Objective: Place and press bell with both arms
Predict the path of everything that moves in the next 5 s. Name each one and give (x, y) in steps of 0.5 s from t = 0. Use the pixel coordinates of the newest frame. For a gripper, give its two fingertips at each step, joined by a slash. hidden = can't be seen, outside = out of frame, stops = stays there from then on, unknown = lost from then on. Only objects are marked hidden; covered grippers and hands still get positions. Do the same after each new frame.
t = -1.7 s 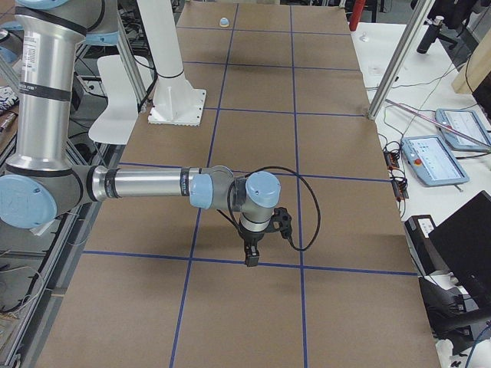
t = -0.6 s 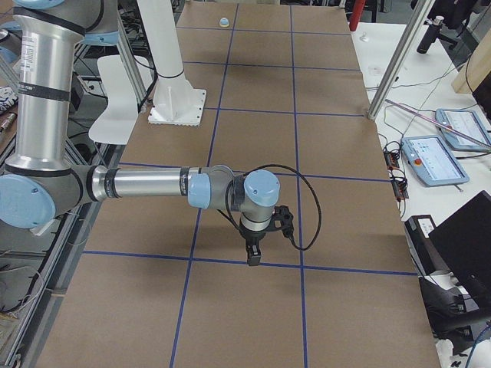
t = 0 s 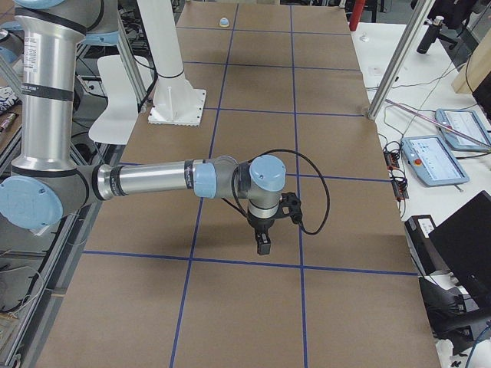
robot's left gripper: outside outside/(257, 8) (228, 4)/(240, 11) (220, 10)/(233, 13) (219, 16)/(231, 18) (217, 21)/(229, 24) stops
robot's right gripper: (255, 225)/(261, 251) (257, 217)/(263, 242) (259, 212)/(266, 237) stops

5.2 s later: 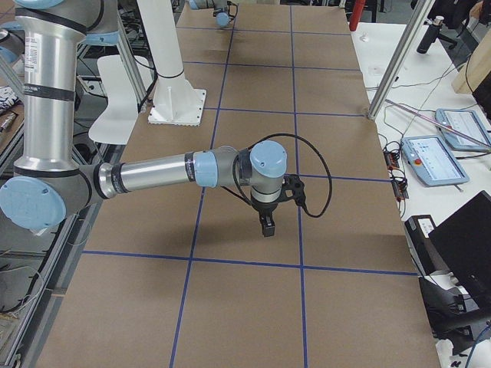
small blue and white bell: hidden hidden hidden hidden (290, 43) (293, 67) (294, 88) (291, 104) (289, 109) (287, 112) (284, 115)
robot's left gripper: (218, 17)/(227, 19) (216, 4)/(225, 8) (234, 10)/(242, 15) (270, 21)/(276, 28) (289, 47)/(291, 54) (296, 74)/(296, 79) (297, 89)/(295, 95) (293, 104)/(291, 111) (292, 109)/(290, 117) (289, 112)/(286, 119) (291, 105)/(287, 115)

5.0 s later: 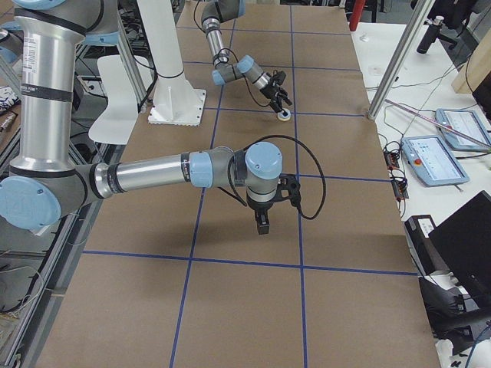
robot's left gripper: (290, 106)/(286, 116) (319, 83)/(316, 92) (326, 61)/(323, 70) (317, 44)/(313, 51) (309, 30)/(305, 37) (305, 28)/(301, 34) stops
robot's right gripper: (257, 203)/(262, 229) (272, 187)/(279, 211) (303, 134)/(307, 153) (298, 101)/(296, 113) (289, 99)/(289, 99) (289, 101)/(289, 101) (287, 107)/(287, 107) (285, 110)/(285, 110) (285, 111)/(285, 111) (289, 101)/(289, 101) (293, 93)/(292, 97)

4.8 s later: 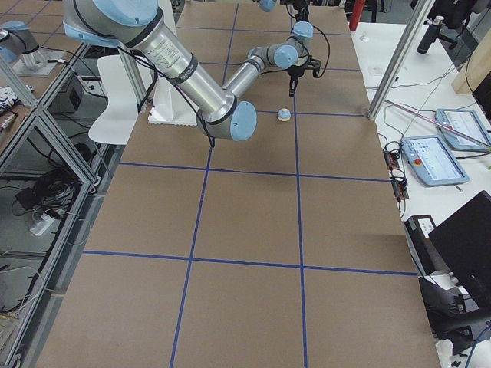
robot's left gripper: (305, 28)/(301, 34) (303, 25)/(299, 31) (301, 13)/(295, 21) outside/(289, 6) outside outside outside stops
robot's right gripper: (291, 95)/(291, 96) (295, 98)/(294, 109) (297, 128)/(301, 143) (291, 175)/(298, 195) (274, 219)/(281, 245) (263, 235)/(267, 263) (256, 241)/(257, 269) (258, 240)/(258, 268) (259, 239)/(260, 266) stops

